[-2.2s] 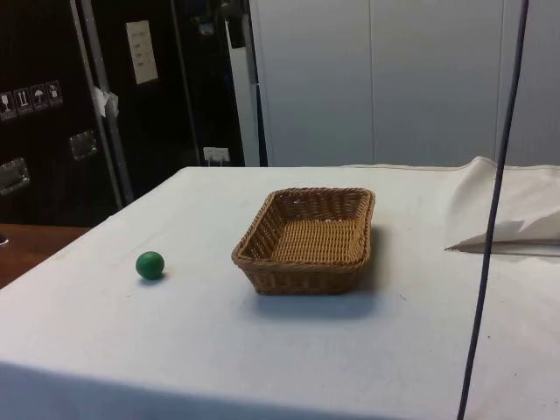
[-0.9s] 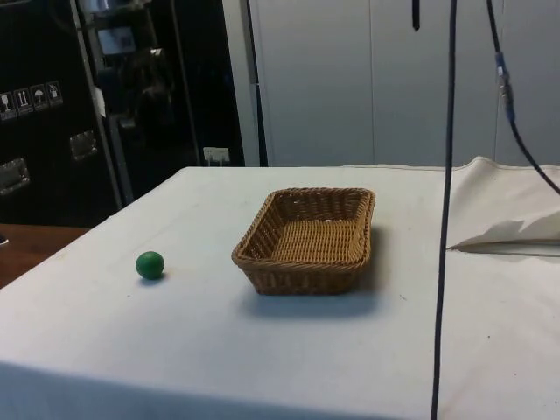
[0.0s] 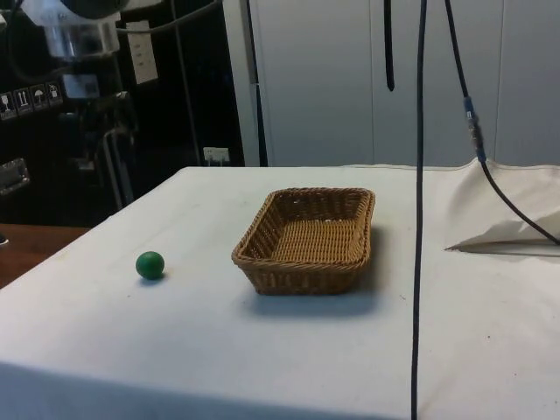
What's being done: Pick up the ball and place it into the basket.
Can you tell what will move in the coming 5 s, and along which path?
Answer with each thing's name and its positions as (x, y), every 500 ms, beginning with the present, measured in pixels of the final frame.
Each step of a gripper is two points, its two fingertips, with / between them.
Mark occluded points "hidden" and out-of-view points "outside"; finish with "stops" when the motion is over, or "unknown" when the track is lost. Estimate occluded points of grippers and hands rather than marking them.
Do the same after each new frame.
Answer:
green ball: (150, 265) (150, 265) (150, 265) (150, 265) (150, 265) (150, 265) (148, 263) (146, 261) (147, 247) (151, 215) (156, 183)
black gripper: (90, 186)/(123, 163) (108, 209)/(138, 186) (116, 247)/(143, 220) (134, 260)/(158, 233) (133, 272)/(155, 244) (135, 276)/(157, 249) (136, 273)/(154, 250) (138, 270)/(151, 252) (139, 255)/(151, 240) (143, 222)/(156, 208) (147, 188)/(161, 176)

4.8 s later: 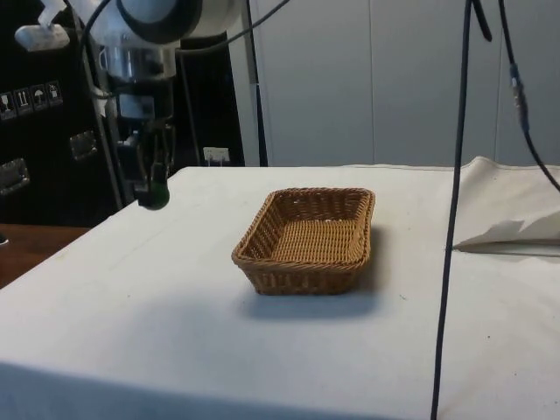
green ball: (155, 196) (162, 170) (183, 160) (215, 170) (248, 195) (280, 220) (295, 239) (302, 251) (293, 253) (280, 253) (270, 254)
black gripper: (146, 201)/(160, 189) (152, 174)/(167, 163) (171, 163)/(188, 153) (204, 174)/(220, 163) (239, 200)/(253, 188) (275, 227)/(285, 213) (289, 246)/(298, 231) (286, 248)/(303, 224) (273, 217)/(292, 196) (257, 179)/(278, 163) (246, 142)/(266, 131)

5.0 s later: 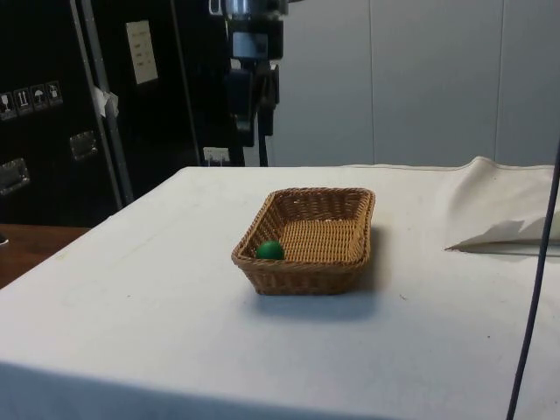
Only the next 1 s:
black gripper: (246, 142)/(266, 131) (244, 102)/(263, 96) (232, 89)/(254, 82)

